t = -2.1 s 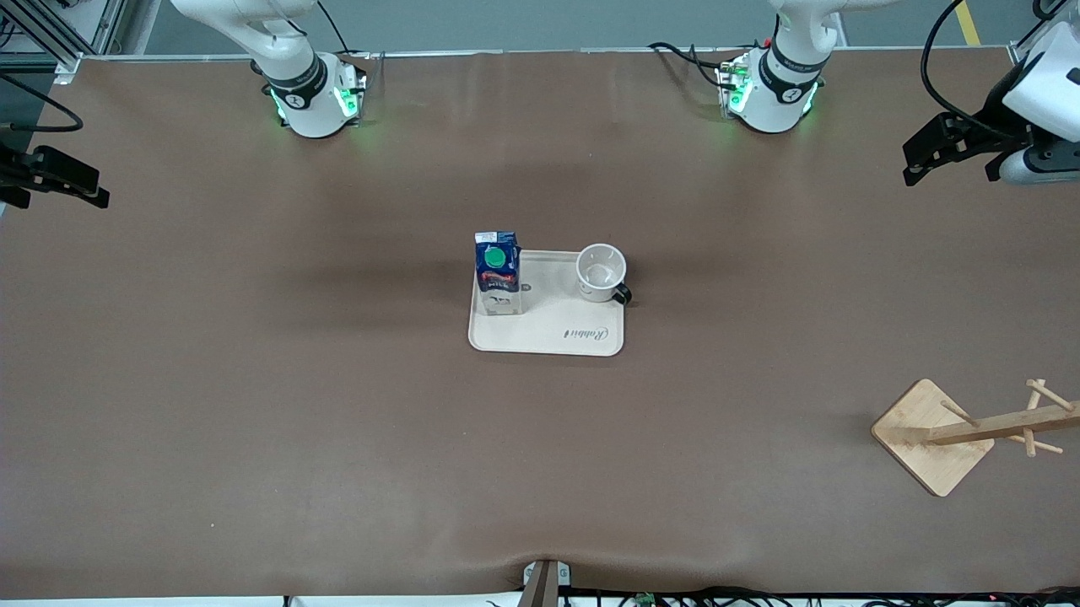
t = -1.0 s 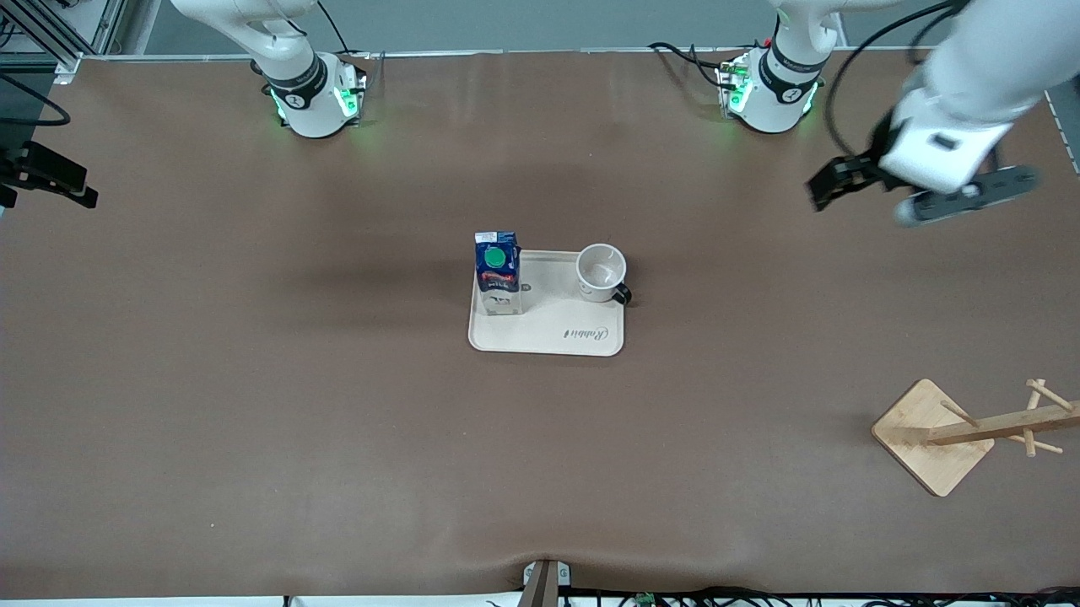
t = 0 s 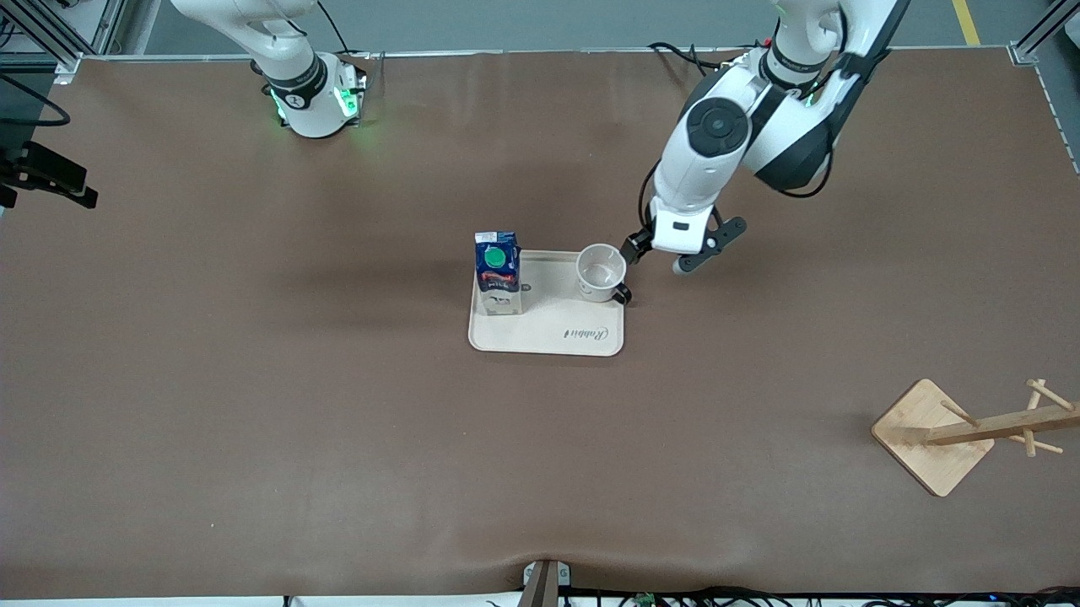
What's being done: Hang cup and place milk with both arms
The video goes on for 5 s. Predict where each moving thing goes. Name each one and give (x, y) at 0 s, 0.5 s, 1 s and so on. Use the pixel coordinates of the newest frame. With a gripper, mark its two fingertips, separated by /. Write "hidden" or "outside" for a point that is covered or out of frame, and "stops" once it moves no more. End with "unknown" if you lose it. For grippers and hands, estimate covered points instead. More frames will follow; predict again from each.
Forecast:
white smiley mug: (602, 273) (602, 273) (598, 276) (626, 296) (681, 327) (811, 313) (943, 292) (981, 303) (992, 325) (1003, 347) (1017, 351)
robot's left gripper: (634, 257)/(670, 230) (609, 258)/(629, 239) (606, 254)/(612, 249) (617, 281)/(620, 279) (705, 307)/(708, 305) (833, 295)/(837, 293) (976, 281)/(982, 281) (1016, 293)/(1021, 293) (1027, 326)/(1032, 326) (1037, 341)/(1042, 341) (1065, 341)/(1069, 341)
robot's right gripper: (17, 201)/(92, 201) (16, 201)/(92, 201) (15, 201)/(91, 202) (14, 201)/(89, 202) (23, 205)/(97, 206) (47, 221)/(118, 221) (88, 260)/(153, 260) (127, 289)/(185, 287) (239, 283)/(288, 283) (389, 259)/(443, 257) (448, 254)/(500, 251)

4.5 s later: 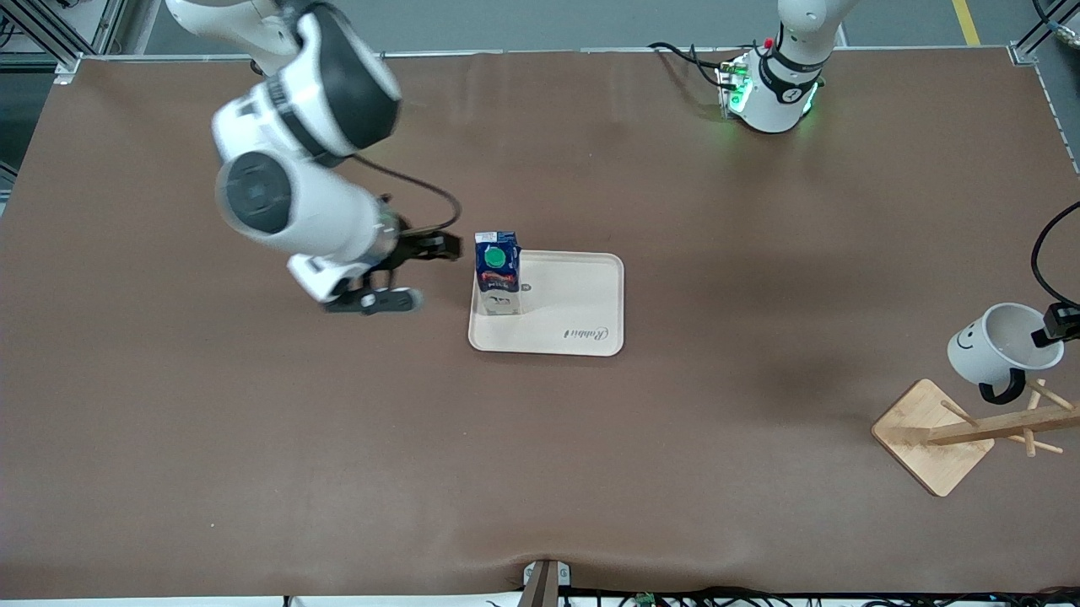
white smiley mug: (1004, 349) (1019, 351) (1033, 353) (1011, 401) (1007, 409) (1011, 398) (1014, 387) (1013, 392) (1013, 391) (1011, 397) (1008, 402)
blue and white milk carton: (498, 273) (498, 273) (498, 273) (497, 275) (456, 283) (331, 293) (211, 302) (213, 294) stops
robot's left gripper: (1039, 341)/(1044, 341) (1067, 341)/(1072, 341) (1074, 345)/(1078, 346) (1063, 348)/outside (1013, 303)/(1074, 298) (968, 265)/(1033, 256) (924, 252)/(993, 248) (900, 229)/(975, 224) (910, 212)/(985, 208) (925, 199)/(1000, 196) (920, 196)/(994, 189)
robot's right gripper: (401, 257)/(455, 254) (450, 255)/(502, 252) (471, 257)/(520, 255) (483, 260)/(518, 263) (439, 266)/(474, 274) (291, 279)/(327, 286) (171, 294)/(203, 298) (169, 285)/(198, 289) (177, 282)/(207, 286) (161, 293)/(203, 297) (111, 323)/(160, 323)

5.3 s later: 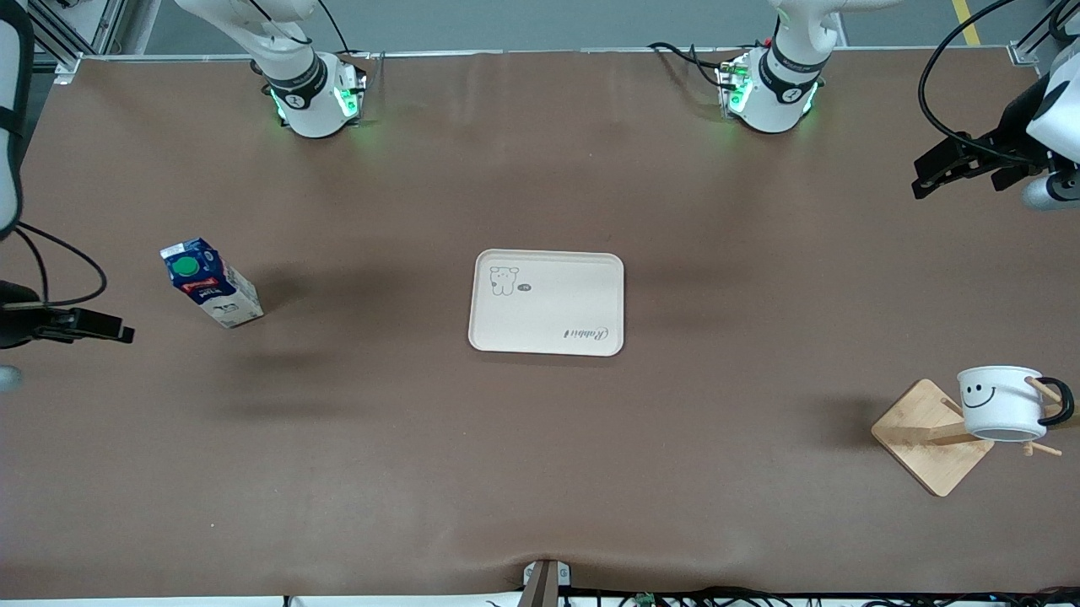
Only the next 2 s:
robot's right gripper: (74, 336)/(129, 336) (78, 296)/(133, 292) (18, 286)/(87, 279) (34, 218)/(101, 210) (19, 218)/(88, 212)

